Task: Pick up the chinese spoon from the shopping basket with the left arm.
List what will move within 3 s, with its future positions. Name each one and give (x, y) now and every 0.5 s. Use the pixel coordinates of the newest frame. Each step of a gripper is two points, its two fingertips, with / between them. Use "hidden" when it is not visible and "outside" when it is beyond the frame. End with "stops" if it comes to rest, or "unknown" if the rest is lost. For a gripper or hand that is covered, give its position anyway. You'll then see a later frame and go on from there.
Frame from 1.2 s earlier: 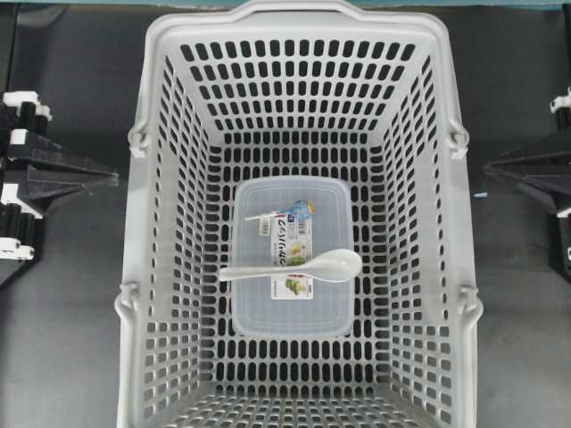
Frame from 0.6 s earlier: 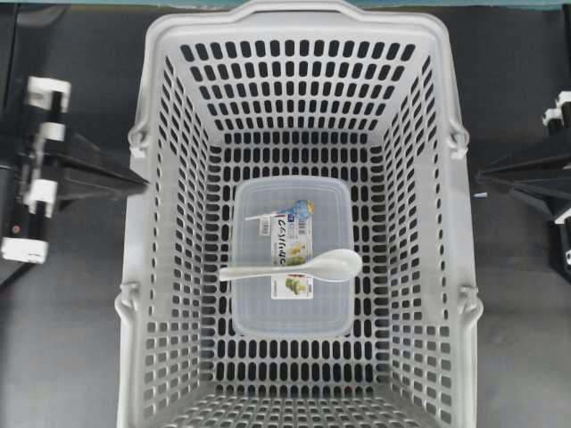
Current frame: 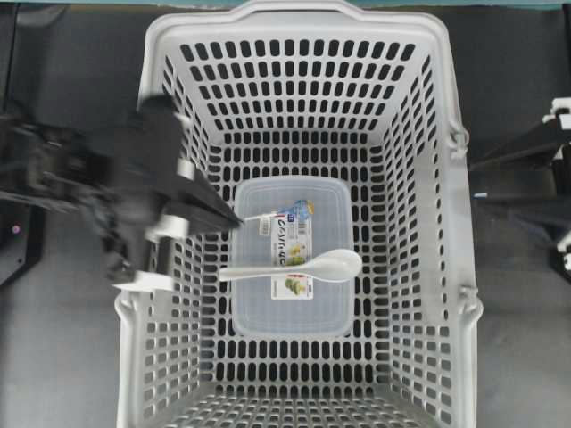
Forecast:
white chinese spoon: (294, 267) (294, 267) (294, 267) (294, 271) (296, 271) (301, 261) (306, 251)
robot's left gripper: (238, 219)/(237, 226) (293, 219)/(284, 282) (306, 244)/(300, 306) (296, 257)/(293, 300) (305, 268)/(304, 283) (315, 239)/(315, 258) (313, 236)/(312, 255)
robot's right gripper: (489, 215)/(484, 163) (493, 227)/(485, 158) (498, 222)/(489, 152) stops

